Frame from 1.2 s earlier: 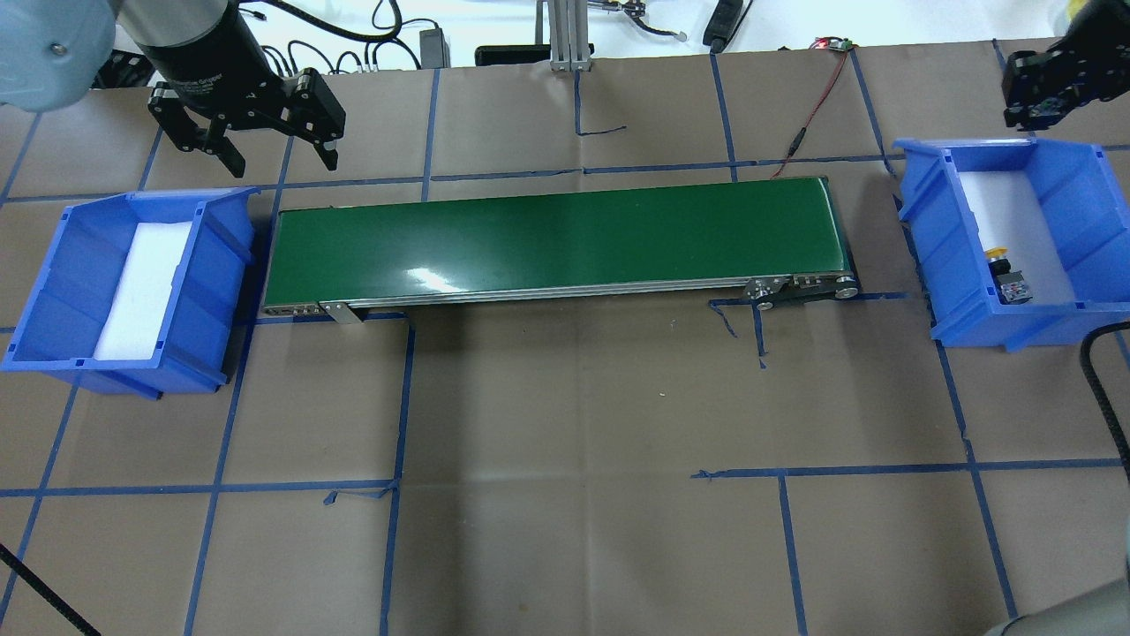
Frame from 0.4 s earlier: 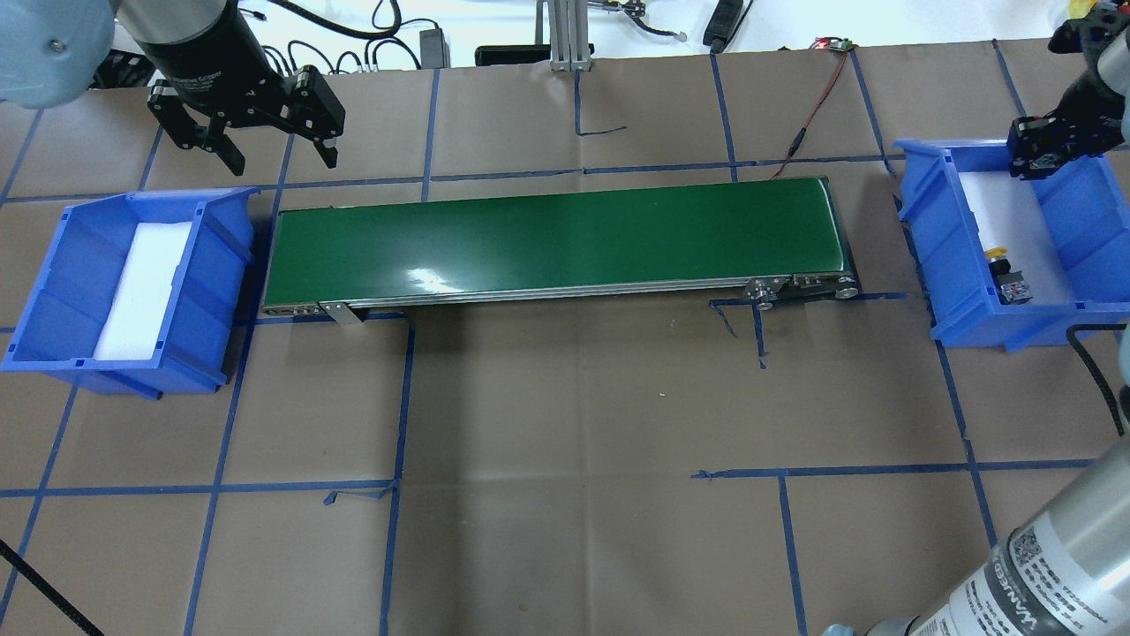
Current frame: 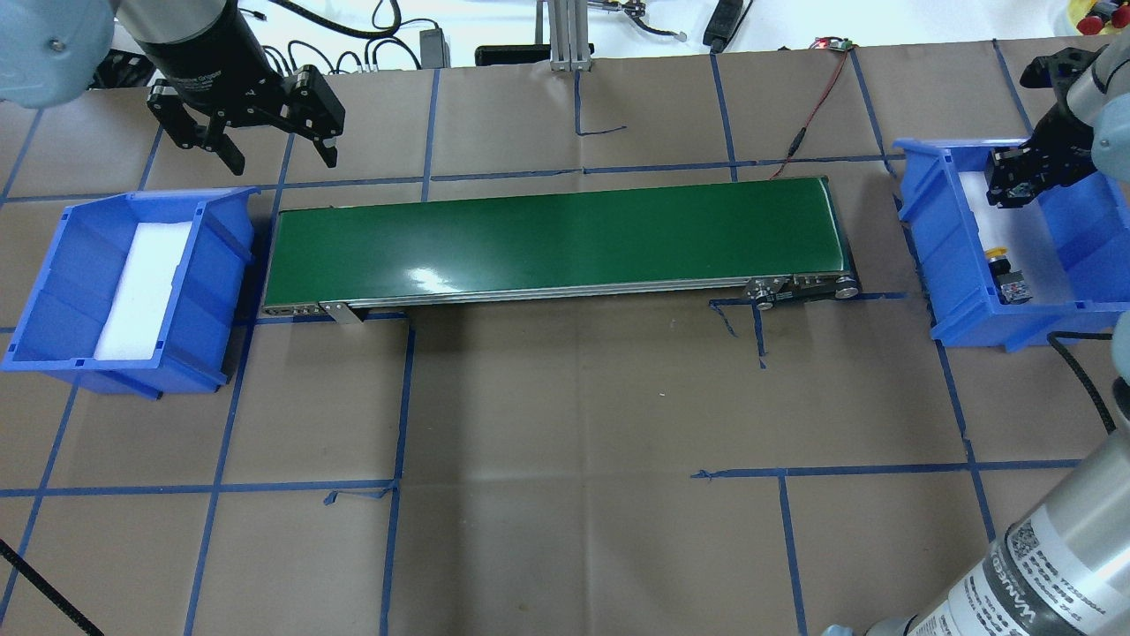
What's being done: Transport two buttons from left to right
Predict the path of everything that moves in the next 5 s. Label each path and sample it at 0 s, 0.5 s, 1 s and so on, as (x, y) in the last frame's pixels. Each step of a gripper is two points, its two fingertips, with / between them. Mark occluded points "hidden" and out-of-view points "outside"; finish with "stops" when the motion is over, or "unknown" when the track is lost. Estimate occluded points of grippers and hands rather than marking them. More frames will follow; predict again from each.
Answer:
red-capped push button: (1006, 186) (991, 204) stops
robot's right gripper: (998, 197)/(1027, 197) (981, 222)/(1009, 222) (963, 210)/(1026, 210) (1001, 163)/(1070, 163) (997, 77)/(1077, 71) (860, 73)/(945, 74) (802, 125)/(899, 133) (808, 170)/(908, 178) (800, 173)/(898, 180) (799, 175)/(896, 182) (801, 166)/(898, 173)

